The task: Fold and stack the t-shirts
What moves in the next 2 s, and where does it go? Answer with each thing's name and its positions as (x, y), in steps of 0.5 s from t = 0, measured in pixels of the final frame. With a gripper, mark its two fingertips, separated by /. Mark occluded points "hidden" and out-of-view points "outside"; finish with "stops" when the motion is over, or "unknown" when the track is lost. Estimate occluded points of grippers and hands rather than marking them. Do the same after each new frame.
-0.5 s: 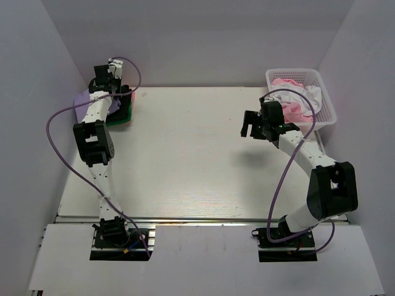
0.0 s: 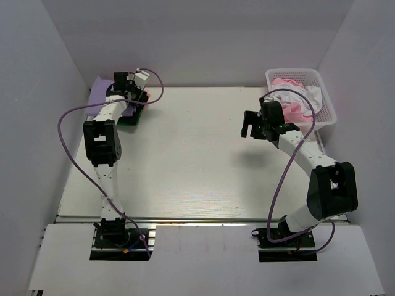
robot's left gripper: (138, 100)/(138, 100) (138, 104)/(150, 112) (134, 99)/(145, 103) (126, 98)/(143, 100) (110, 71)/(129, 70)

